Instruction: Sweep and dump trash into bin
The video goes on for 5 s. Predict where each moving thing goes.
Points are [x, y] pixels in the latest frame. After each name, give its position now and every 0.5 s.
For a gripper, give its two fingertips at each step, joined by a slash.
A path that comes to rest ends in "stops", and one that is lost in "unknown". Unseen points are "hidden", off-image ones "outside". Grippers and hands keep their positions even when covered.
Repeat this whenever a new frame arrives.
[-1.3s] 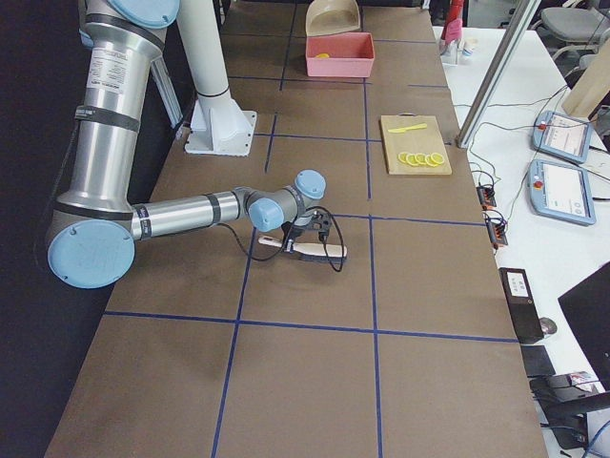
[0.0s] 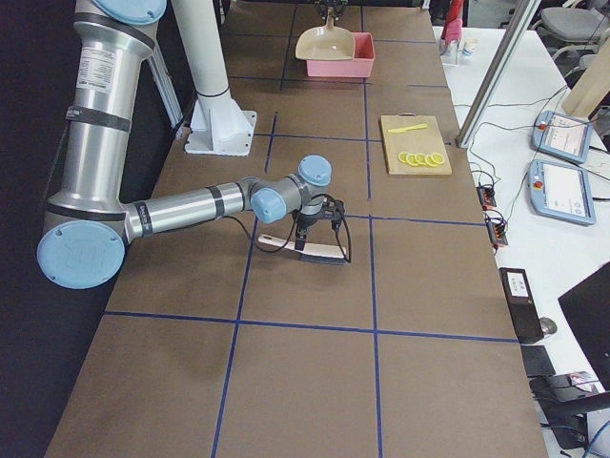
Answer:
beige dustpan: [326, 42] [322, 64] [318, 87] [315, 100] [314, 104] stops
robot's left gripper: [334, 27]/[327, 26] [328, 51]/[321, 51] [324, 70]/[317, 70] [320, 78]/[313, 78] [320, 80]/[313, 80] [322, 82]/[313, 81] [329, 78]/[310, 76] [346, 58]/[328, 62] [364, 31]/[348, 39] outside/[353, 5] outside
robot's right gripper: [302, 225]/[298, 248] [312, 226]/[307, 250] [318, 227]/[313, 252] [322, 225]/[317, 250] [323, 225]/[317, 250] [323, 225]/[317, 250] [327, 225]/[321, 250] [336, 222]/[330, 248] [342, 219]/[337, 245] [345, 218]/[340, 245] [351, 214]/[346, 241]

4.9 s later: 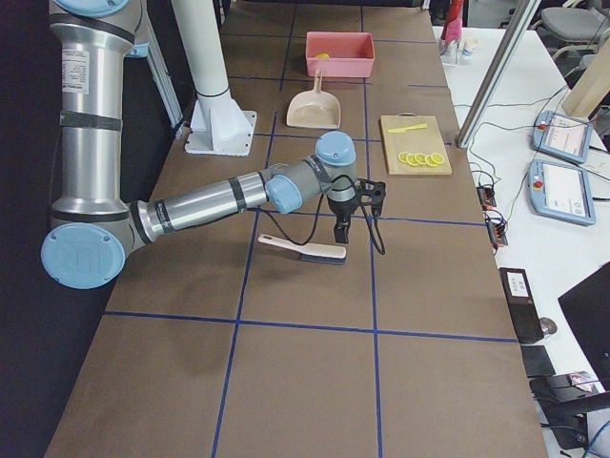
robot's left gripper: outside outside outside outside/[350, 1] outside/[340, 4] outside/[341, 0] stops
robot's right gripper: [350, 215]/[345, 241] [352, 229]/[350, 257] [332, 277]/[334, 309] [323, 285]/[324, 318] [324, 282]/[324, 315] [324, 282]/[324, 315] [325, 283]/[323, 316] [323, 289]/[321, 322] [326, 296]/[322, 330] stops

